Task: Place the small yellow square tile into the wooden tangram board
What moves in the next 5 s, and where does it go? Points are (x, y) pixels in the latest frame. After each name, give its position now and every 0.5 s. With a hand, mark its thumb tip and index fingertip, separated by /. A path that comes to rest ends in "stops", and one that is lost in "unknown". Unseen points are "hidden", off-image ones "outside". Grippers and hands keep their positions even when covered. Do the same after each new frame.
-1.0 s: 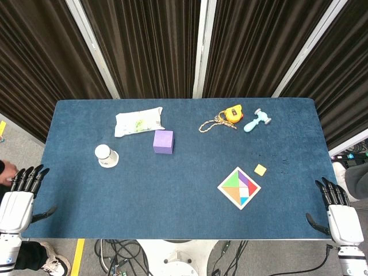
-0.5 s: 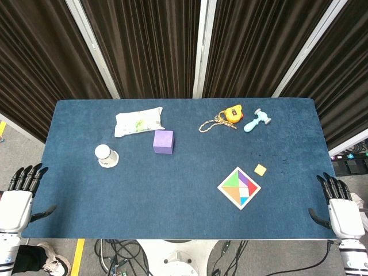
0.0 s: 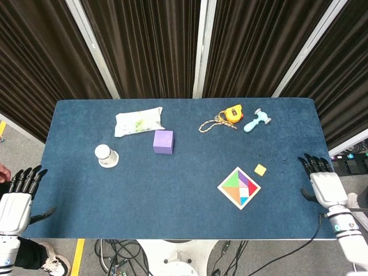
small yellow square tile: (260, 170) (260, 170) (260, 170) (260, 170) (261, 172) (263, 175) (260, 176) (253, 187) (254, 190) (251, 192) (246, 192)
right robot hand: (301, 189)/(298, 158) (276, 181)/(267, 154) (266, 180)/(255, 155) (265, 180)/(254, 159) (266, 179)/(259, 165) (268, 180)/(262, 167) (266, 180)/(259, 168) (260, 191)/(251, 178) (260, 194)/(252, 181) (257, 197)/(251, 183) (253, 197)/(247, 183)

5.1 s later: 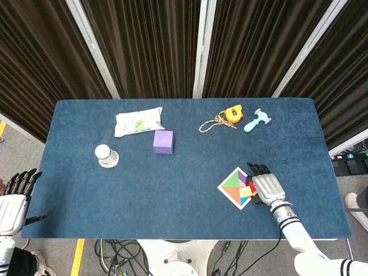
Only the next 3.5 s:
right robot hand: (252, 197)/(247, 183) (251, 198)/(247, 185) (253, 200)/(249, 186) (255, 201)/(250, 181) (256, 198)/(251, 170) (253, 196)/(247, 166) (250, 196)/(243, 166) (249, 195)/(242, 166)

